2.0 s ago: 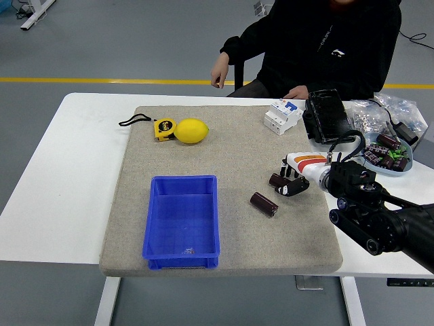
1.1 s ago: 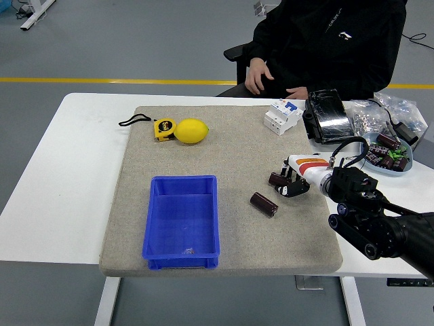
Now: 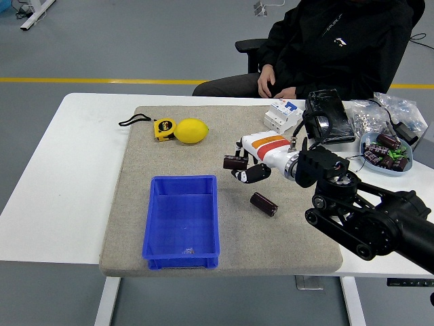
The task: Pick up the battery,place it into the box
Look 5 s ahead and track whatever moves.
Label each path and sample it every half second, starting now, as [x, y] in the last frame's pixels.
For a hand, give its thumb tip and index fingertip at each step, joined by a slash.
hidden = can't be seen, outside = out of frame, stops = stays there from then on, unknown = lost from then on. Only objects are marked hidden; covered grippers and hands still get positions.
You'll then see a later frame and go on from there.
short dark brown cylindrical battery: [235, 163] [190, 208] [187, 217] [191, 216] [179, 222] [182, 220] [193, 214] [178, 221] [181, 220] [192, 215] [180, 221]
white five-fingered robot hand: [232, 173]/[237, 156] [193, 199]/[197, 187] [216, 192]/[217, 177] [251, 202]/[238, 178] [267, 212]/[244, 186] [274, 214]/[249, 190] [281, 214]/[257, 190] [278, 214]/[254, 192] [277, 213]/[251, 192] stops
human hand on the left: [273, 84]/[271, 96] [270, 87]/[269, 96] [268, 88]/[268, 96] [267, 88]/[268, 96] [267, 88]/[268, 96] [267, 88]/[268, 96] [267, 88]/[268, 96] [267, 88]/[268, 96] [268, 88]/[269, 96] [271, 91]/[272, 97] [276, 93]/[275, 98]
human hand on the right: [281, 92]/[273, 98] [279, 92]/[271, 97] [278, 92]/[270, 97] [278, 92]/[270, 97] [278, 92]/[270, 97] [278, 92]/[270, 97] [278, 92]/[270, 97] [278, 92]/[270, 97] [279, 92]/[271, 97] [284, 92]/[277, 98] [290, 93]/[284, 98]

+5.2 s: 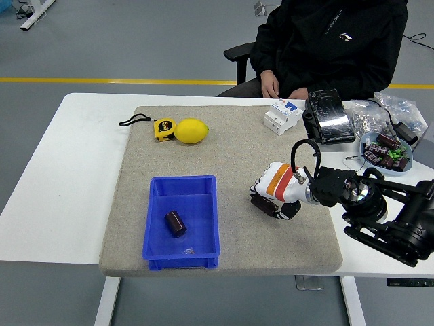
short dark brown cylindrical battery: [176, 223] [187, 217] [185, 219] [180, 221] [183, 219] [183, 219] [164, 225] stops
long dark brown cylindrical battery: [264, 204] [260, 196] [236, 181] [208, 192] [196, 205] [193, 211] [186, 220] [194, 218] stops
white five-fingered robot hand: [276, 215]/[252, 195] [270, 207]/[248, 185] [244, 195]/[226, 168] [213, 209]/[198, 178] [201, 220]/[187, 189] [200, 221]/[187, 186] [204, 198]/[200, 146] [240, 147]/[247, 126] [272, 120]/[271, 130] [281, 121]/[279, 134] [285, 130]/[285, 138]
human hand on the left: [277, 94]/[277, 98] [285, 95]/[283, 100] [294, 98]/[289, 100] [293, 97]/[288, 100] [285, 96]/[282, 99] [276, 94]/[276, 98] [270, 90]/[271, 97] [273, 89]/[274, 96] [245, 54]/[242, 60] [221, 122]/[211, 134] [201, 219]/[182, 238]
human hand on the right: [292, 94]/[287, 98] [301, 94]/[298, 99] [309, 92]/[306, 99] [308, 92]/[306, 99] [300, 93]/[297, 99] [290, 93]/[285, 98] [283, 92]/[276, 97] [286, 88]/[280, 94] [299, 90]/[292, 97] outside outside

